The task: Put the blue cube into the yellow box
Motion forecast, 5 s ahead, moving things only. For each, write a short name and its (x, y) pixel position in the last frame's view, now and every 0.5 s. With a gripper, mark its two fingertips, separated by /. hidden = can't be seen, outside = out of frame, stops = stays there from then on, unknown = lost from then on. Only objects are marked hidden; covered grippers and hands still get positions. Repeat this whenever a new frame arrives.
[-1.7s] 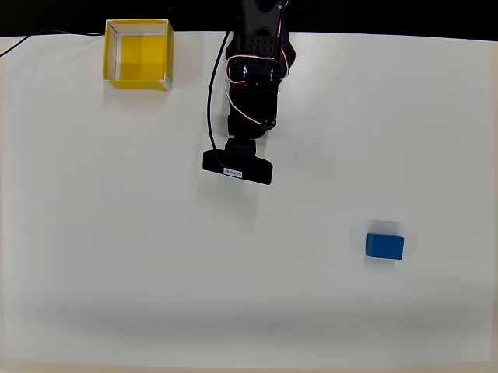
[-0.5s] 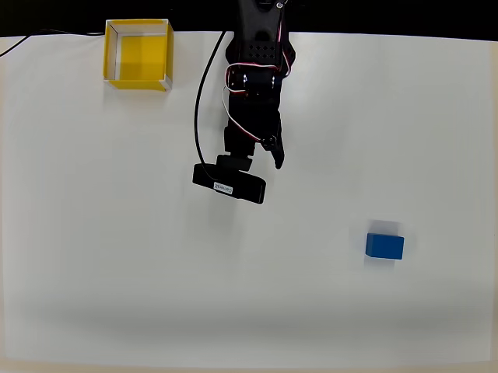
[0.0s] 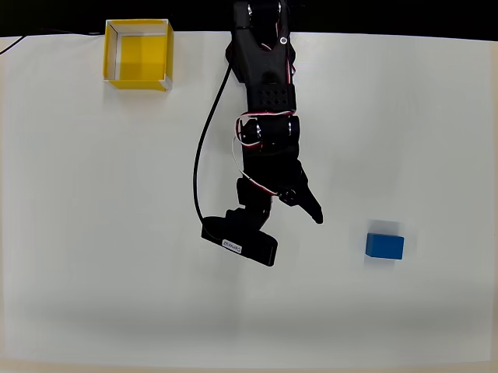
blue cube: (384, 246) (384, 246) (384, 246) (384, 246) (384, 246) (385, 246) (385, 247) (384, 251) (367, 270) (259, 285) (205, 228)
gripper: (268, 214)/(313, 224) (299, 269)/(345, 264) (345, 291)/(383, 270) (381, 275)/(410, 246) (382, 270)/(409, 243) (382, 267)/(402, 248) (380, 261)/(395, 248) (379, 265)/(394, 253) (362, 285)/(381, 276) (249, 302)/(274, 306) (115, 223)/(131, 241)

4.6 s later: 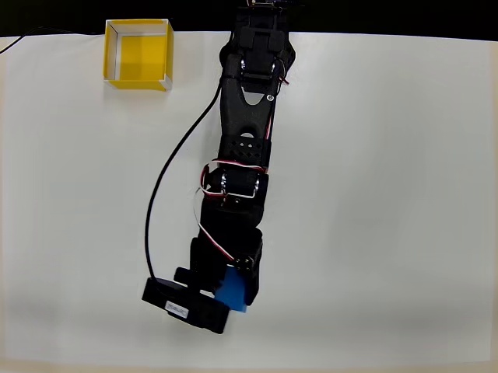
blue cube: (233, 288) (199, 212) (165, 137) (131, 61) (138, 42) (142, 46) (148, 63) hidden hidden hidden (147, 62)
gripper: (218, 297)/(242, 304) (97, 193)/(110, 213) (95, 93)/(95, 114) (125, 52)/(120, 72) (138, 32)/(130, 50) (140, 35)/(133, 54) (142, 34)/(131, 65) (133, 33)/(132, 37) (105, 80)/(105, 80) (186, 180)/(186, 180) (247, 168)/(247, 168)

